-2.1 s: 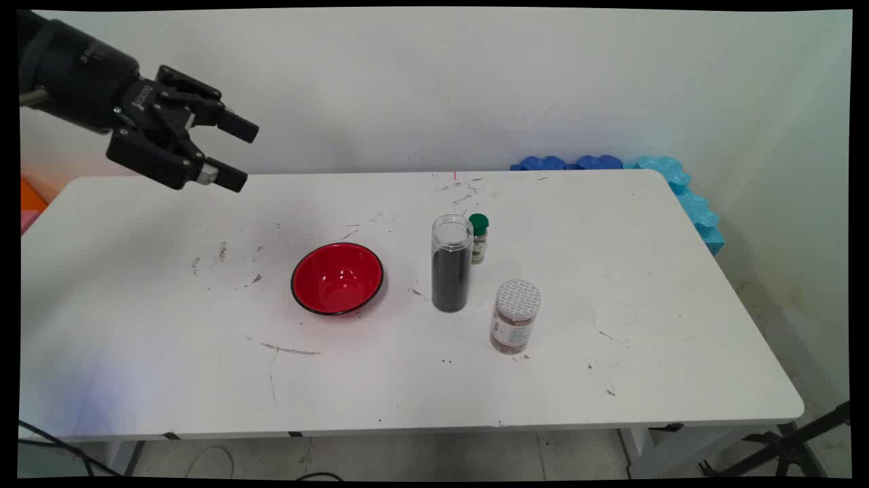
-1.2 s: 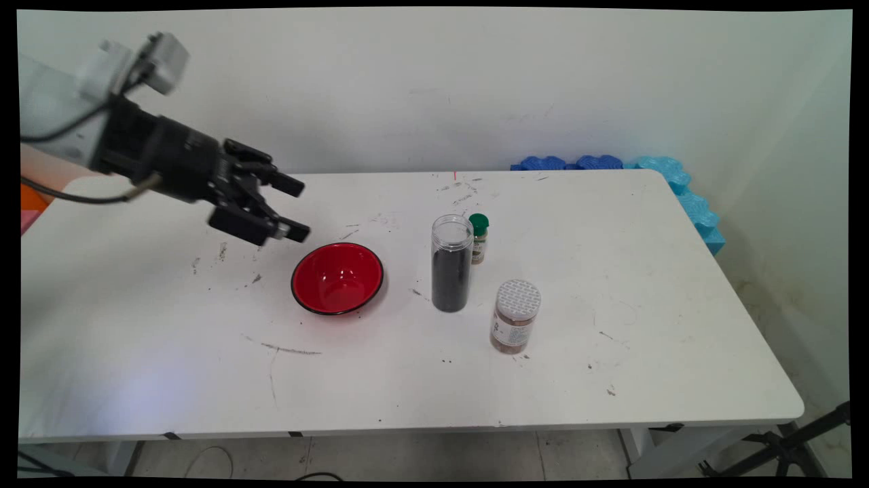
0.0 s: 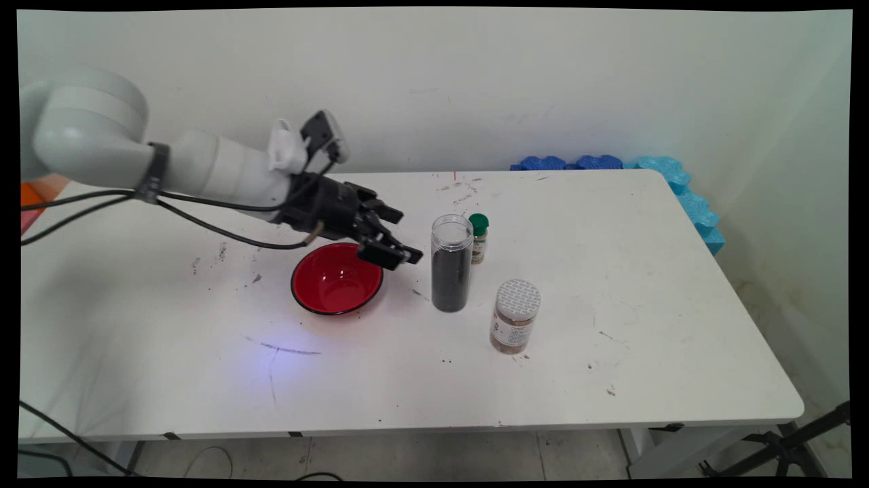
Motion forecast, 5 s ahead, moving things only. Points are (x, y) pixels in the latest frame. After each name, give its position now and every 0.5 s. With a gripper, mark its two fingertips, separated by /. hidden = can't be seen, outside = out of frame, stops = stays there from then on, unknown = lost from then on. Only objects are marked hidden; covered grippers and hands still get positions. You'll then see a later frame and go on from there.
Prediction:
clear jar of black grains: (451, 263) (451, 263) (452, 263) (452, 262) (435, 258) (413, 250) (381, 246) (346, 244) (329, 260) (316, 280) (306, 298)
black robot gripper: (421, 256)/(402, 217) (445, 262)/(425, 223) (460, 263)/(441, 227) (465, 261)/(449, 233) (447, 256)/(434, 227) (424, 247)/(413, 216) (391, 242)/(382, 211) (355, 237)/(348, 208) (338, 246)/(333, 224) (327, 259)/(322, 244) (318, 270)/(313, 263)

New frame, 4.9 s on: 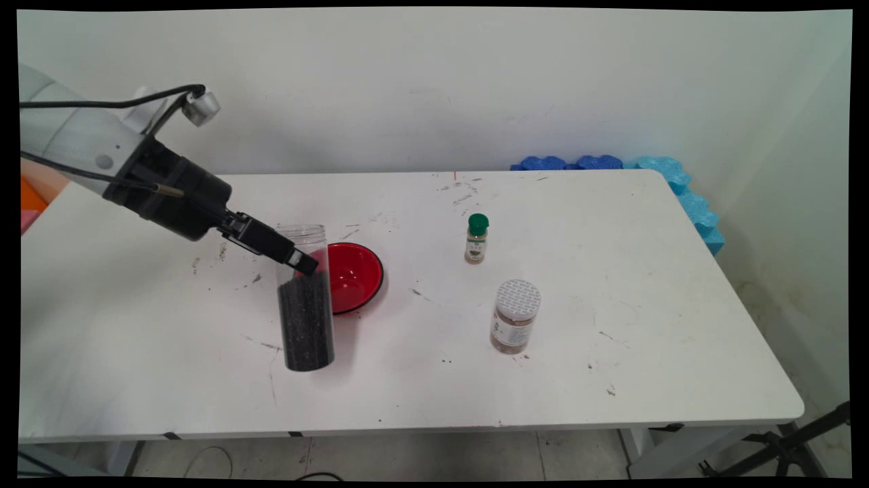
clear jar of black grains: (304, 297) (319, 307) (334, 308) (347, 310) (361, 303) (374, 291) (384, 278) (387, 266) (388, 256) (385, 247) (383, 243)
black robot gripper: (316, 270)/(314, 262) (330, 270)/(309, 274) (342, 267)/(314, 286) (351, 267)/(320, 294) (361, 261)/(331, 295) (371, 251)/(344, 292) (376, 241)/(353, 286) (376, 233)/(357, 277) (376, 224)/(361, 270) (373, 217)/(359, 263) (371, 213)/(357, 259)

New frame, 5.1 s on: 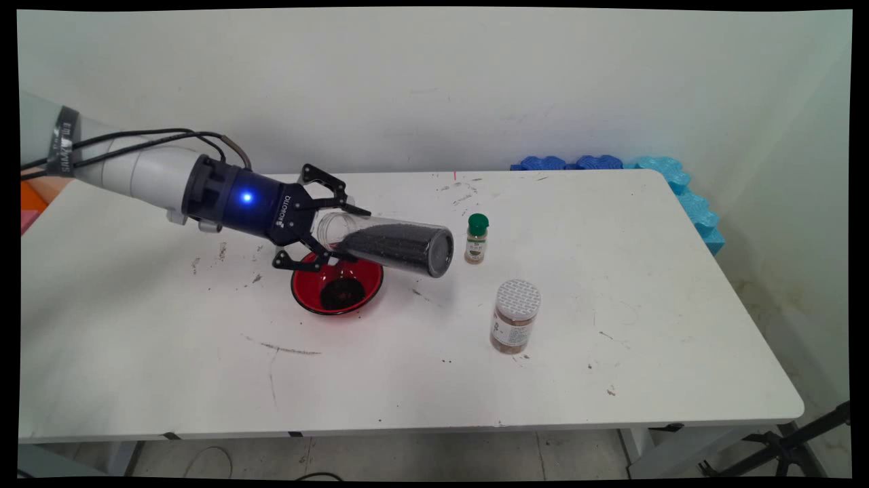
clear jar of black grains: (383, 243) (381, 240) (376, 249) (370, 259) (365, 262) (363, 253) (360, 244) (365, 227) (376, 201) (383, 180) (385, 170)
black robot gripper: (371, 213)/(357, 259) (368, 212)/(356, 258) (365, 216)/(349, 260) (362, 222)/(340, 263) (360, 222)/(336, 258) (361, 213)/(337, 241) (361, 205)/(339, 224) (367, 191)/(353, 195) (380, 176)/(370, 162) (389, 165)/(379, 142) (392, 160)/(382, 133)

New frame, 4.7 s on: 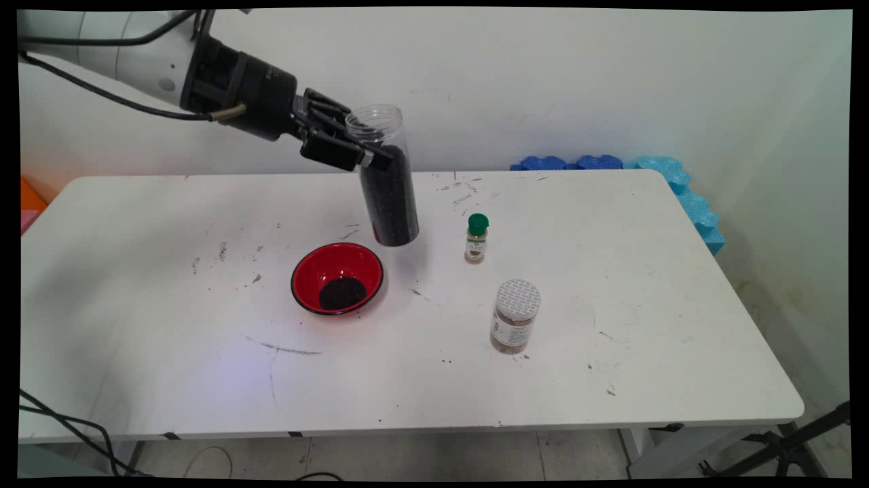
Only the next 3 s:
clear jar of black grains: (384, 174) (386, 168) (388, 162) (395, 180) (406, 212) (417, 236) (422, 249)
black robot gripper: (391, 161)/(382, 137) (393, 159)/(383, 131) (394, 157)/(384, 124) (402, 177)/(393, 144) (414, 209)/(406, 179) (424, 234)/(415, 206) (430, 248)/(421, 220)

